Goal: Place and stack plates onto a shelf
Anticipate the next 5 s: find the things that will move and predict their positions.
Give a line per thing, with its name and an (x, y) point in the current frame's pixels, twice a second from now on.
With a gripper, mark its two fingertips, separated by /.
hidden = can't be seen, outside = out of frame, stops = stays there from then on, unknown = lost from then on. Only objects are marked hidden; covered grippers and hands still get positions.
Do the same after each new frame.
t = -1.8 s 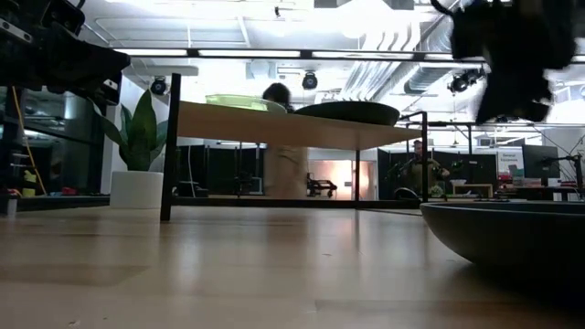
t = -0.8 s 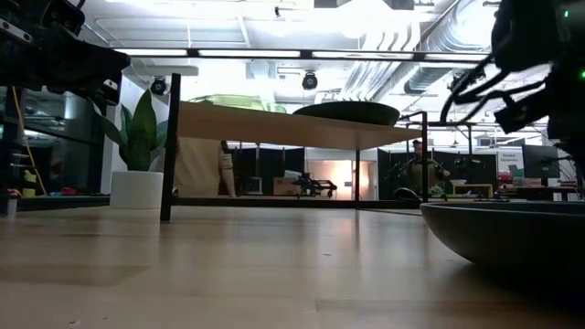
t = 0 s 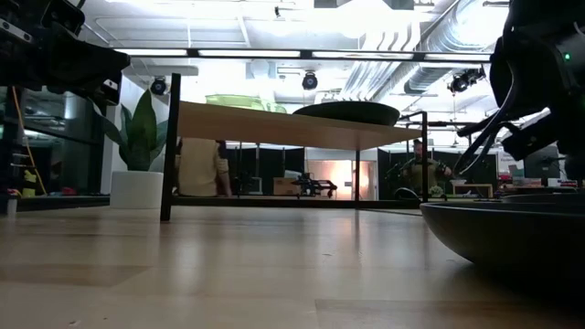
dark plate: (559, 211) (529, 212) (498, 213) (485, 216) (484, 217) (484, 217) (478, 215) (440, 132) (386, 29) (351, 63) (337, 87)
dark plate: (541, 239) (540, 239) (540, 239) (539, 239) (539, 239) (539, 239) (539, 239) (549, 243) (561, 248) stops
robot's right gripper: outside (577, 220)/(577, 220) (537, 187)/(537, 187) (513, 179)/(513, 179) (541, 187)/(559, 189) (582, 206)/outside (565, 224)/outside (517, 163)/(517, 163) (420, 32)/(420, 32) (391, 60)/(391, 60) (372, 89)/(372, 89)

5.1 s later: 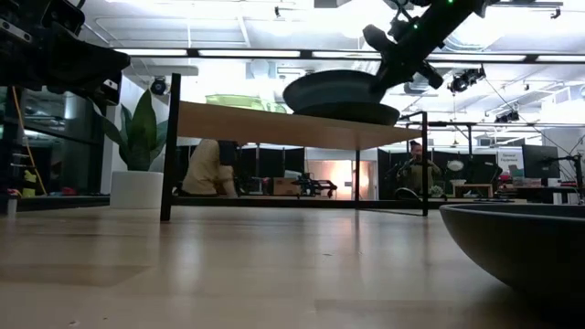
dark plate: (335, 92) (337, 95) (344, 101) stops
robot's right gripper: (372, 91)/(372, 91) (375, 97)/(375, 97) (379, 95)/(383, 98) (384, 72)/(396, 81) (365, 47)/(372, 59) (411, 65)/(412, 69) (482, 157)/(488, 155) (486, 182)/(499, 175) (494, 215)/(509, 212) (494, 226)/(506, 222) (495, 212)/(495, 212)

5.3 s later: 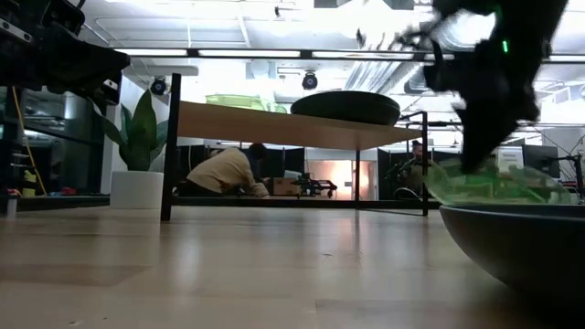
translucent green plate: (497, 187) (459, 210) (444, 218) (444, 218) (441, 215) (423, 198) (354, 135) (284, 72) (256, 82) (245, 100) (245, 102)
robot's right gripper: (466, 173)/(466, 173) (412, 74)/(412, 74) (499, 179)/(505, 180) (489, 213)/(512, 225) (497, 224)/(498, 225) (470, 188)/(470, 188) (408, 62)/(408, 62) (321, 30)/(321, 30) (274, 76)/(274, 76) (270, 83)/(270, 83) (264, 77)/(274, 89)

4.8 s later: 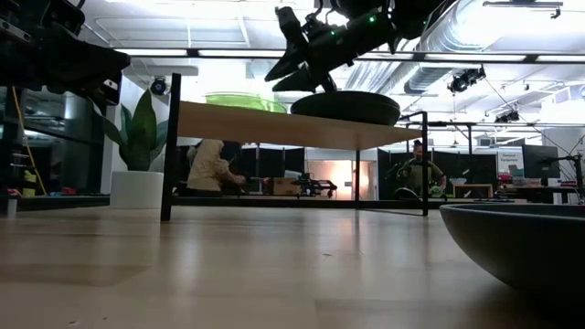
robot's left gripper: (123, 65)/(123, 65) (123, 65)/(123, 65) (123, 65)/(123, 65) (123, 65)/(123, 65) (123, 65)/(123, 65) (123, 65)/(123, 65) (129, 66)/(129, 66) (131, 37)/(131, 37) (132, 21)/(124, 12) (138, 20)/(127, 8) (133, 14)/(119, 1)
robot's right gripper: (266, 80)/(272, 87) (279, 61)/(289, 73) (365, 102)/(372, 106) (388, 101)/(390, 112) (378, 51)/(379, 62) stops

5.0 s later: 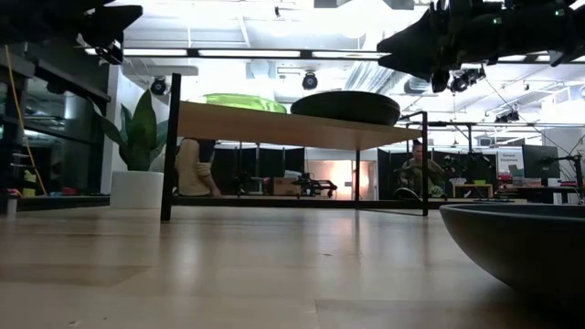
dark plate: (561, 248) (561, 248) (561, 248) (561, 248) (561, 248) (561, 248) (563, 251) (567, 255) (567, 256) (560, 227) (515, 143)
robot's left gripper: (133, 14)/(119, 1) (133, 14)/(119, 2) (134, 15)/(120, 2) (135, 16)/(121, 3) (135, 16)/(122, 4) (136, 24)/(123, 12) stops
robot's right gripper: (377, 48)/(378, 61) (377, 40)/(378, 55) (377, 41)/(378, 55) (377, 38)/(377, 53) (401, 56)/(401, 77) (547, 150)/(551, 173) outside outside outside outside outside

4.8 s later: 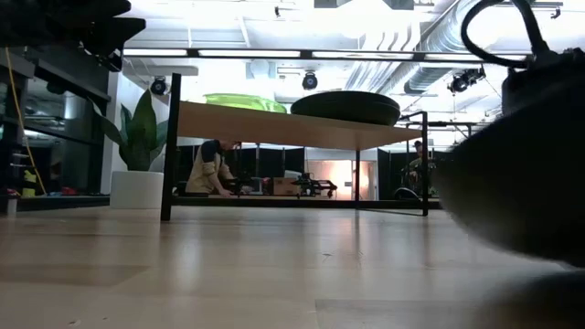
dark plate: (550, 183) (462, 82) (365, 7) (323, 49) (338, 92) (340, 95) stops
robot's right gripper: outside (482, 143)/(482, 143) (344, 9)/(344, 9) (374, 67)/(374, 67) (372, 89)/(372, 89) (375, 90)/(375, 90) (372, 89)/(377, 91) (394, 75)/(404, 80) (529, 76)/(535, 86) outside outside

